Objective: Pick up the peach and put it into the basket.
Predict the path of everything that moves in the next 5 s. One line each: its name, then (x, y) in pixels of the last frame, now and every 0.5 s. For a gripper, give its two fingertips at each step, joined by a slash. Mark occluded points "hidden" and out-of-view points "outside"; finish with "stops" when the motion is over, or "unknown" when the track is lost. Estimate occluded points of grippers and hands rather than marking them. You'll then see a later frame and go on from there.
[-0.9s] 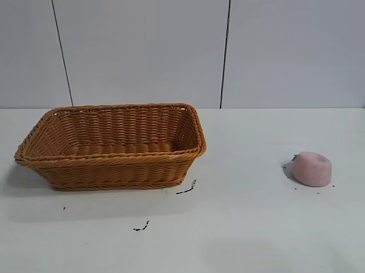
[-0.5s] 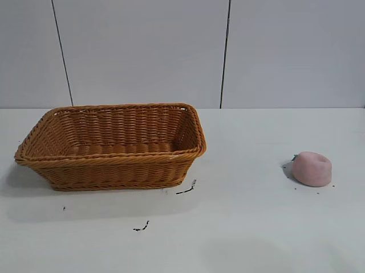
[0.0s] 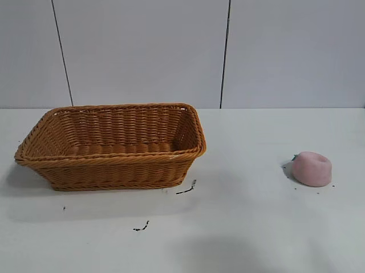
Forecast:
pink plush peach: (311, 169) (311, 169) (311, 169) (311, 169) (311, 169) (315, 162) (323, 66) (252, 13) (175, 59) (151, 116) (136, 150)
black robot gripper: outside (350, 74)/(364, 75) (294, 126)/(351, 127) (288, 164)/(342, 163) (287, 171)/(339, 169) (308, 165)/(325, 158) (318, 69)/(331, 61) (248, 13)/(260, 5) (166, 60)/(186, 50) (130, 110)/(166, 97) (105, 114)/(153, 103)

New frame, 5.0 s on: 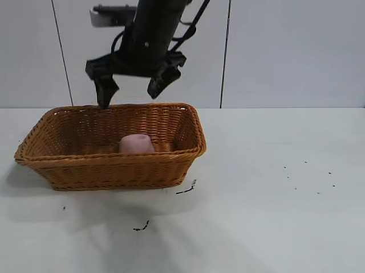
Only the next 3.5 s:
black robot gripper: (104, 109)/(153, 98) (167, 47)/(215, 44) (276, 48)/(323, 47) (309, 22)/(362, 20) outside outside outside outside

